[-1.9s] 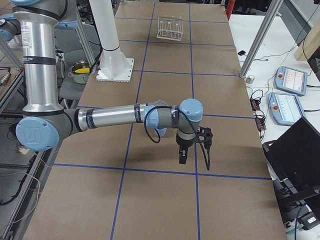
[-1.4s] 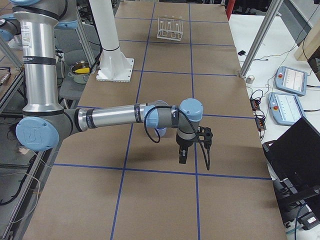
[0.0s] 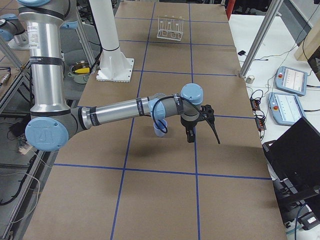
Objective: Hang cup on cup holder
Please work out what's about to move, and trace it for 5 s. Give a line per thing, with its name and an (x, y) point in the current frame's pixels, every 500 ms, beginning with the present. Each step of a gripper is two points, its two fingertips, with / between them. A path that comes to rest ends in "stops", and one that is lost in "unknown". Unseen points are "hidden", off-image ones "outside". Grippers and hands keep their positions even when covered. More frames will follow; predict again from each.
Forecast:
light blue cup: (160, 128) (160, 128) (160, 128) (160, 128) (160, 126) (161, 122) hidden hidden hidden hidden (170, 46)
robot's left gripper: outside outside outside outside outside outside outside outside outside (190, 5)/(189, 3) (188, 11)/(189, 4)
robot's right gripper: (186, 125)/(189, 141) (174, 120)/(180, 135) (168, 120)/(174, 133) (165, 121)/(171, 134) (163, 122)/(169, 135) (166, 128)/(166, 129) (170, 117)/(171, 118) (182, 96)/(183, 97) (186, 79)/(186, 80) (180, 65)/(180, 66) (171, 53)/(171, 53)

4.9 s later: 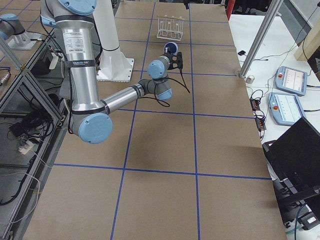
light blue cup: (171, 49) (168, 36) (165, 27) (164, 23) (163, 22) (163, 20) stops
robot's left gripper: (189, 10)/(189, 4) (181, 18)/(183, 8) (176, 19)/(180, 7) (171, 22)/(174, 10) (167, 23)/(171, 10) (166, 23)/(169, 10) (165, 24)/(168, 11) (164, 24)/(167, 11) (164, 22)/(167, 11) stops
robot's right gripper: (172, 55)/(172, 56) (168, 44)/(168, 44) (166, 34)/(166, 35) (165, 31)/(165, 32) (165, 30)/(165, 31) (164, 28)/(164, 29) (163, 28)/(164, 28) (164, 28)/(164, 28) (163, 27)/(163, 28) (161, 21)/(163, 32) (167, 27)/(168, 41)

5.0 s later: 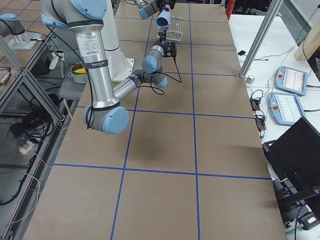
light blue cup: (163, 19) (174, 20) (183, 19) (188, 15) (189, 13) (185, 13) (183, 15) (181, 16) (180, 18) (180, 20) (179, 22)
robot's left gripper: (166, 21)/(168, 12) (176, 21)/(178, 13) (187, 18)/(188, 12) (194, 12)/(194, 11) (191, 6)/(191, 9) (187, 7)/(187, 11) (184, 9)/(184, 13) (183, 11)/(182, 16) (183, 13)/(183, 17) (184, 15)/(184, 20) (183, 16)/(183, 21)
robot's right gripper: (167, 28)/(169, 42) (186, 59)/(189, 73) (208, 84)/(212, 98) (217, 106)/(221, 119) (207, 129)/(211, 143) (193, 131)/(197, 145) (186, 130)/(190, 144) stops

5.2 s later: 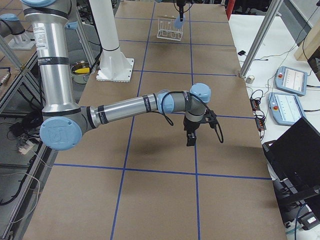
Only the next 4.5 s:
light blue cup: (179, 22) (177, 26) (175, 29) stops
robot's left gripper: (182, 17)/(182, 21) (182, 17)/(182, 22) (182, 16)/(182, 23) (183, 13)/(183, 19) outside/(187, 5) outside outside outside stops
robot's right gripper: (186, 131)/(188, 145) (186, 131)/(188, 145) (186, 131)/(189, 145) (186, 132)/(189, 146) (186, 134)/(188, 150) (184, 140)/(184, 156) (179, 145)/(178, 162) (178, 147)/(176, 164) stops

